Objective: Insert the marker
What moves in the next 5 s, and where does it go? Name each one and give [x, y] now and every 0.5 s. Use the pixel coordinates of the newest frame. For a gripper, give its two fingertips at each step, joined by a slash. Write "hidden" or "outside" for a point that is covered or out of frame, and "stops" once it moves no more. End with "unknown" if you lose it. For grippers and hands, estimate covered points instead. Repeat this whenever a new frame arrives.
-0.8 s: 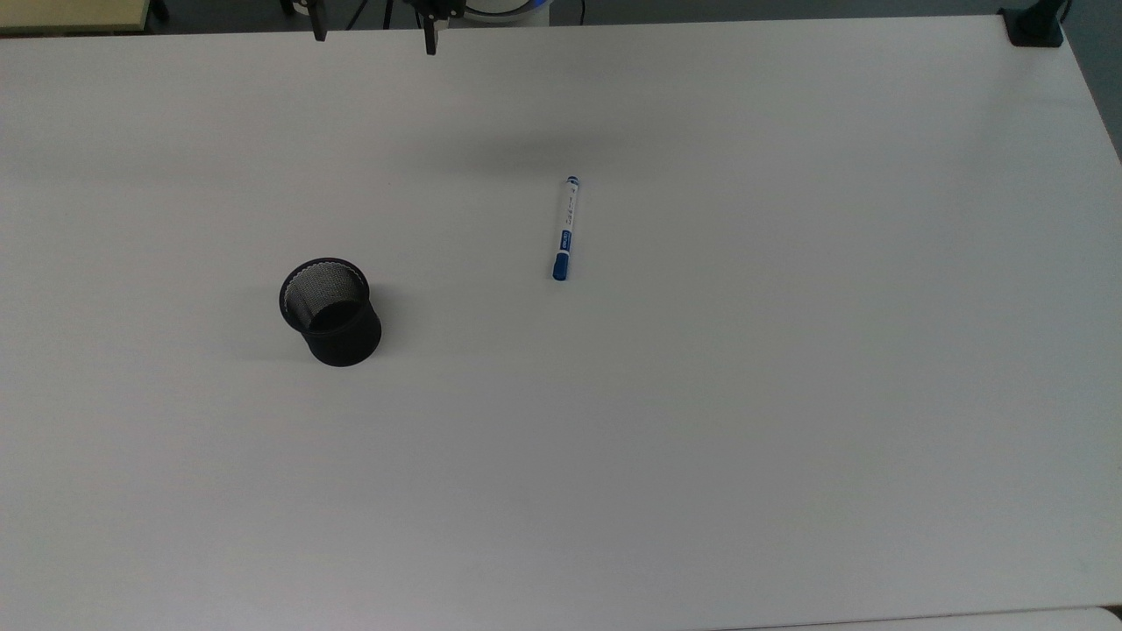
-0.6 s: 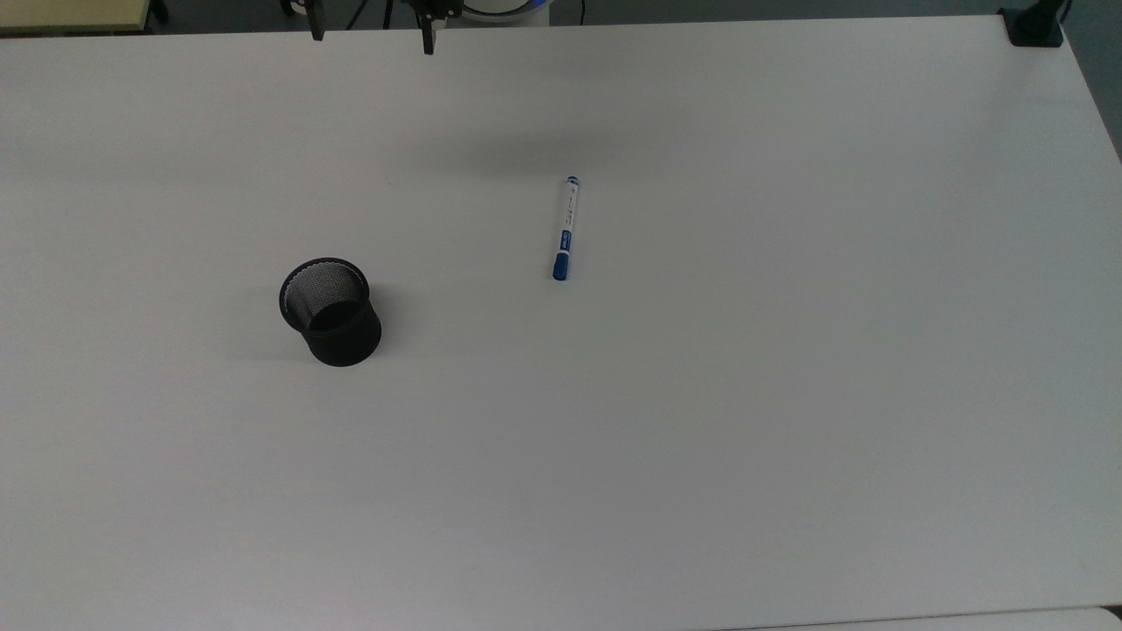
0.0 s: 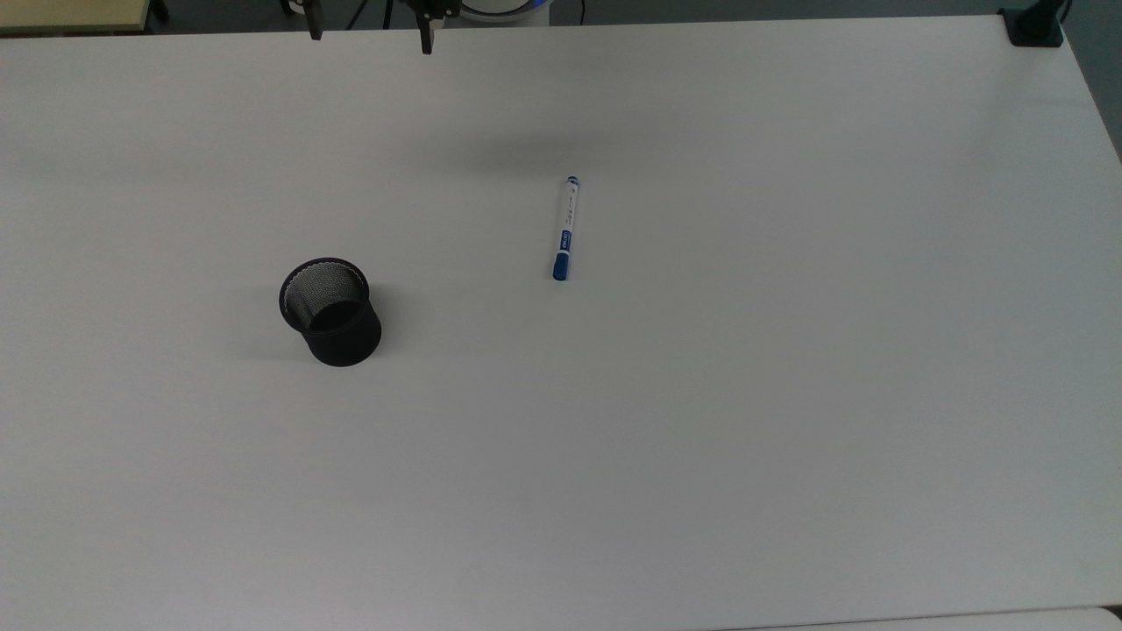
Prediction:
blue and white marker: [566, 228] [566, 228] [566, 228] [566, 228] [566, 228] [566, 228] [566, 228] [564, 230] [535, 238] [421, 235] [317, 248]
gripper: [323, 36]/[421, 48] [324, 36]/[422, 48] [371, 61]/[464, 58] [453, 145]/[537, 142] [502, 217]/[578, 219] [531, 253]/[596, 257] [542, 267]/[595, 271] [559, 274]/[574, 275] [528, 282]/[543, 283] [406, 241]/[424, 245] [268, 258]/[286, 263]

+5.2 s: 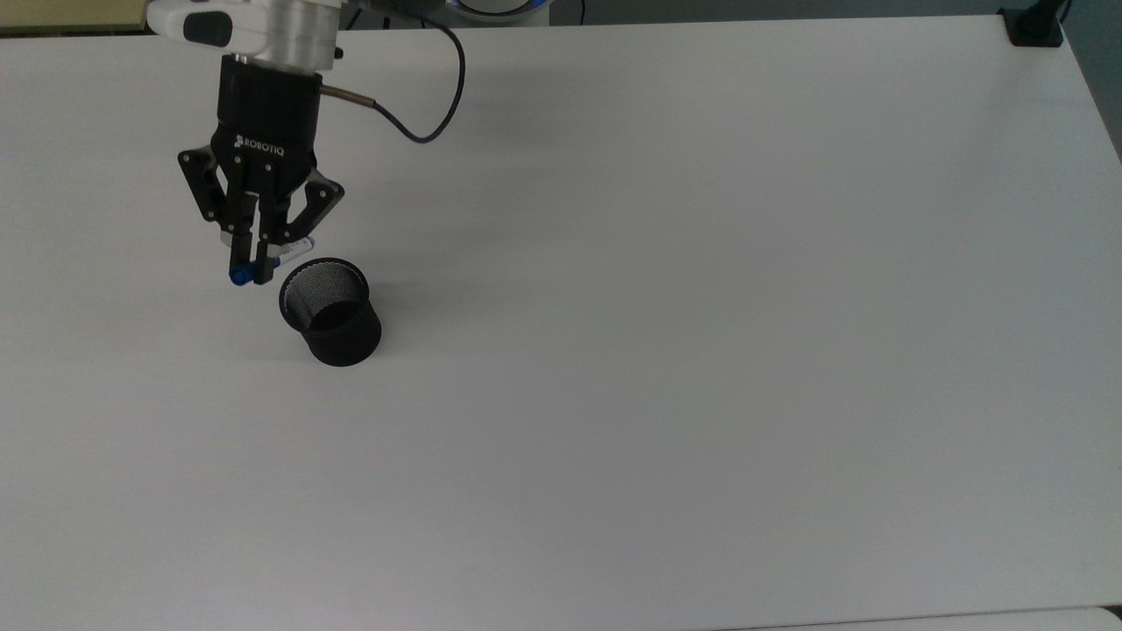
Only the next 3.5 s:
blue and white marker: [275, 259] [296, 297] [335, 314] stops
gripper: [241, 274]/[259, 279] [263, 317]/[280, 321] [252, 314]/[294, 324] [222, 290]/[303, 311] [254, 192]/[341, 228] [343, 56]/[429, 90] [354, 26]/[448, 47] [346, 32]/[442, 49]

